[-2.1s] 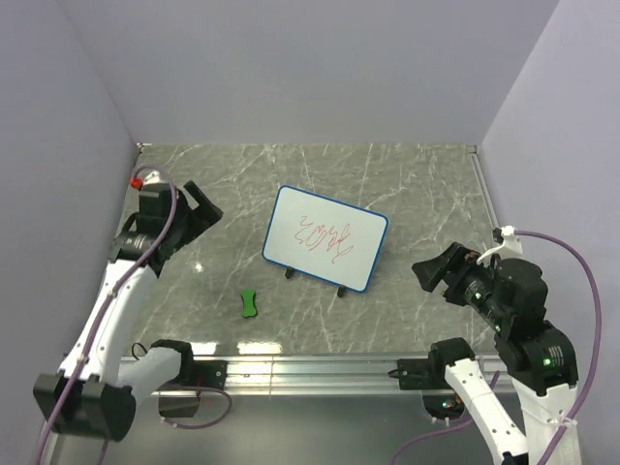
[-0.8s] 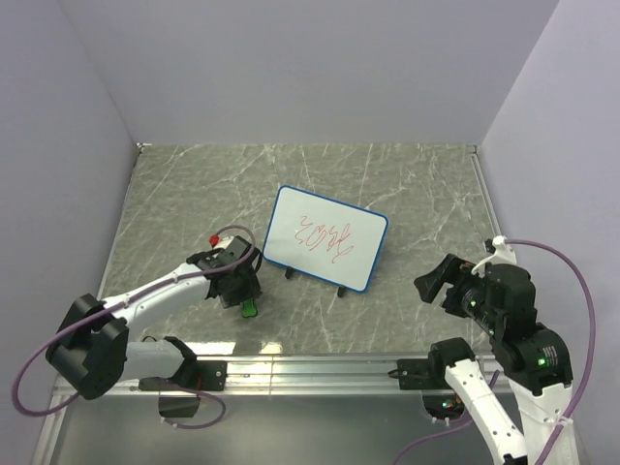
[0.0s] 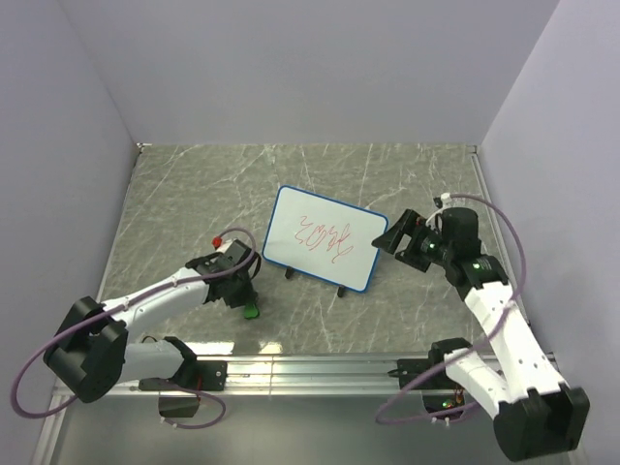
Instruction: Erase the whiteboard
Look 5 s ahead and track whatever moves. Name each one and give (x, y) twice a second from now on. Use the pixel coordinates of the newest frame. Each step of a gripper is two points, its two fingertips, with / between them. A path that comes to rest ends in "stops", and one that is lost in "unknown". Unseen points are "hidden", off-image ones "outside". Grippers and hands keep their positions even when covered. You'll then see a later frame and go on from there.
green eraser: (250, 305) (280, 262) (316, 252) (344, 263) (345, 259) (301, 240) (339, 249) (317, 224) (297, 203) (319, 211) (344, 222)
blue-framed whiteboard: (325, 238) (325, 238) (325, 238) (326, 235) (327, 231) (332, 224) (332, 219) stops
robot's left gripper: (248, 301)/(254, 299) (277, 257)/(283, 256) (315, 247)/(321, 247) (343, 259)/(348, 259) (345, 255)/(351, 255) (295, 234)/(299, 234) (344, 248)/(349, 249) (315, 212)/(319, 212) (297, 201)/(302, 201) (346, 241)/(351, 242) (324, 201)/(328, 201)
robot's right gripper: (375, 241)/(396, 254) (371, 249)/(384, 260) (365, 252)/(371, 259) (360, 257)/(363, 260) (358, 256)/(361, 258) (355, 257)/(358, 259) (351, 253)/(354, 254) stops

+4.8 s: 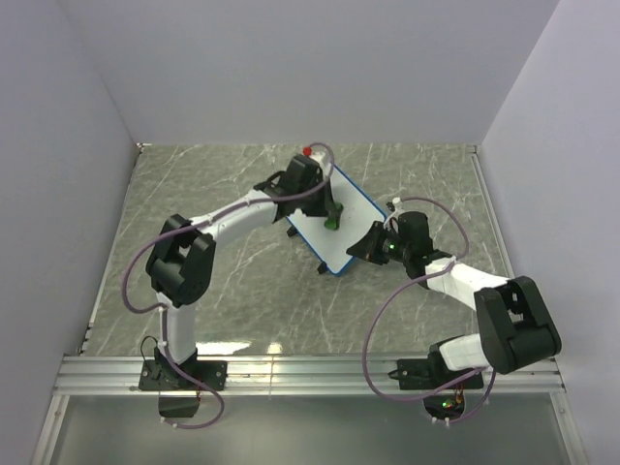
green eraser: (333, 216) (360, 230) (359, 226) (312, 199) (297, 191) (297, 186) (299, 174) (292, 171) (266, 173) (247, 201) (243, 226)
blue-framed whiteboard: (333, 214) (334, 216) (333, 214) (326, 208) (323, 204) (321, 202) (320, 202) (320, 201) (325, 208) (330, 214) (331, 216)
robot's left gripper: (332, 213)/(336, 213) (356, 222)/(360, 223) (358, 222)/(362, 222) (309, 197)/(314, 197) (294, 189)/(298, 188) (298, 185)/(302, 184) (316, 172)/(320, 172) (288, 171)/(292, 170) (271, 167)/(275, 166) (244, 193)/(248, 192) (230, 225)/(250, 221)
robot's right gripper: (348, 251)/(350, 252) (349, 255)/(351, 255) (348, 253)/(349, 254) (341, 244)/(342, 245) (338, 239)/(339, 239) (336, 238)/(337, 238) (336, 237)/(337, 238) (335, 237)/(336, 238) (339, 246)/(340, 246) (344, 256)/(345, 257) (347, 273)/(367, 279)

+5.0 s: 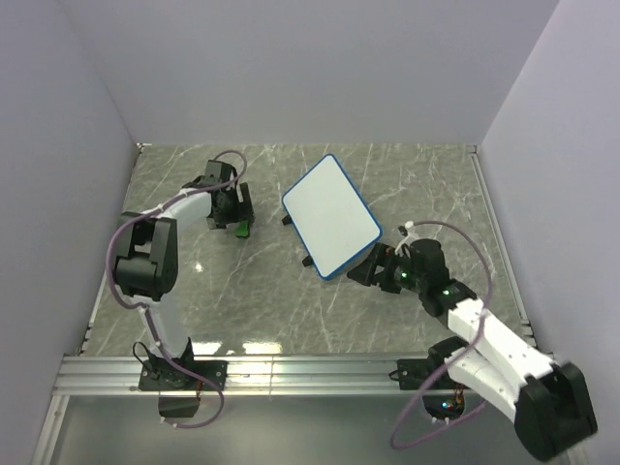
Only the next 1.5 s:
robot's left gripper: (227, 226)/(252, 220) (226, 215)/(255, 207) (258, 221)/(291, 215) (236, 224)/(269, 216)
robot's right gripper: (349, 273)/(369, 278) (362, 286)/(384, 290) (366, 285)/(384, 289) (371, 294)/(388, 296)

